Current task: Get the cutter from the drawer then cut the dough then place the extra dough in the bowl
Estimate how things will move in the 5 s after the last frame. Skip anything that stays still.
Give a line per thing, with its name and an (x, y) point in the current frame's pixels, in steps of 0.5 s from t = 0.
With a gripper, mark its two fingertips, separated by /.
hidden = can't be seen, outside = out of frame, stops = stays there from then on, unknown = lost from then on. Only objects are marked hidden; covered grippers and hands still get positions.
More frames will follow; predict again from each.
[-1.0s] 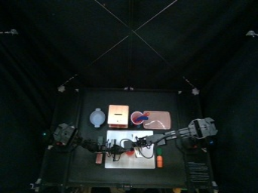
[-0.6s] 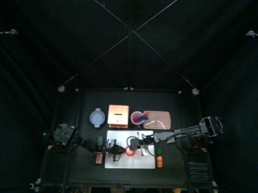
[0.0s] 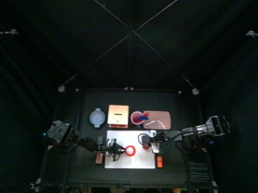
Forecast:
red dough ring: (130, 151) (130, 151) (130, 151) (130, 151) (130, 151) (130, 150) (129, 145) (119, 131) (110, 118) (100, 114) (100, 118)
robot's left gripper: (126, 146)/(125, 152) (126, 145)/(126, 151) (128, 144)/(127, 150) (130, 141)/(129, 150) (129, 142)/(128, 150) (129, 143)/(128, 149) (131, 138)/(130, 143) (125, 126)/(125, 132) (110, 113)/(111, 119) (99, 109)/(101, 114) (98, 109)/(101, 116)
robot's right gripper: (145, 145)/(144, 144) (145, 148)/(145, 143) (143, 150)/(143, 142) (139, 149)/(139, 141) stops

